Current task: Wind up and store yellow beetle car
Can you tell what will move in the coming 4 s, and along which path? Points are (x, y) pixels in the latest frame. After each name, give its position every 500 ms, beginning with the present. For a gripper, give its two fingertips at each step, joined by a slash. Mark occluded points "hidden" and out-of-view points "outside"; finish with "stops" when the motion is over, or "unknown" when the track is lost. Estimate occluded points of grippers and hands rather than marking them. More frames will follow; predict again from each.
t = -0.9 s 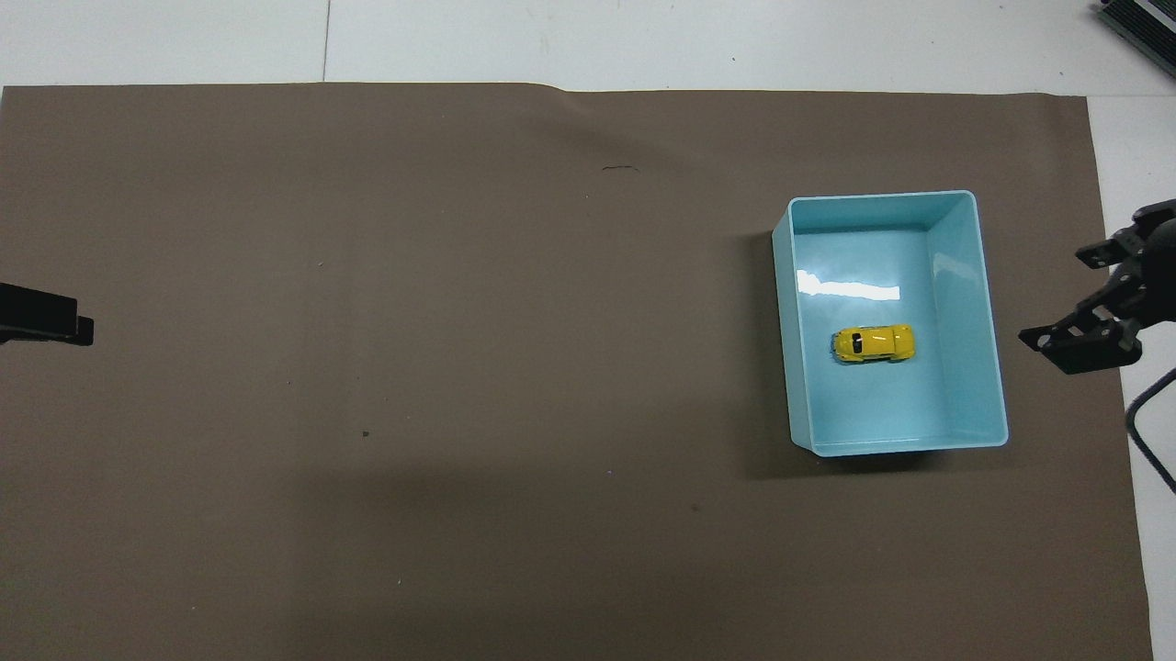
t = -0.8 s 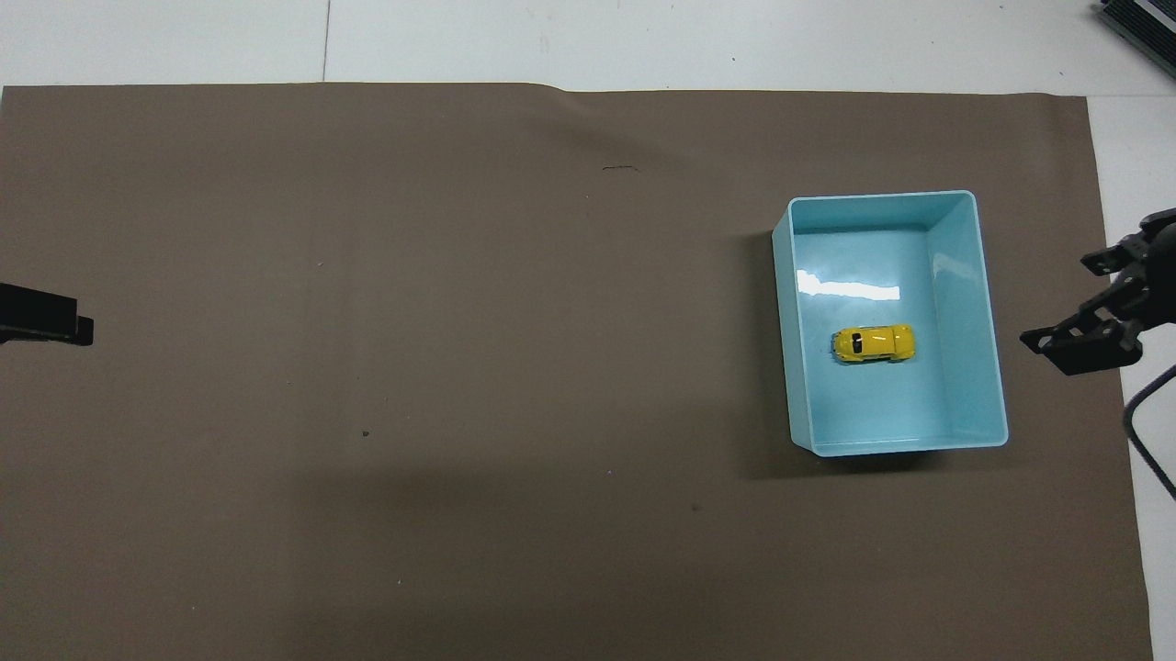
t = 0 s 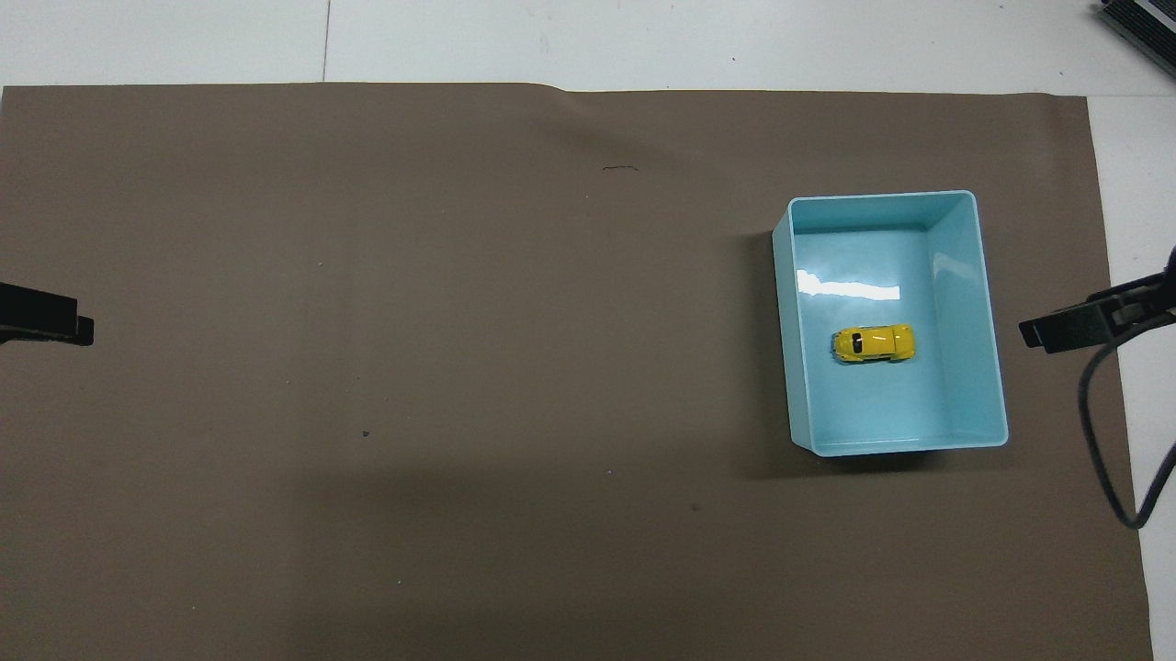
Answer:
robot's right gripper: (1118, 301)/(1027, 332) (1135, 317)/(1036, 326) stops

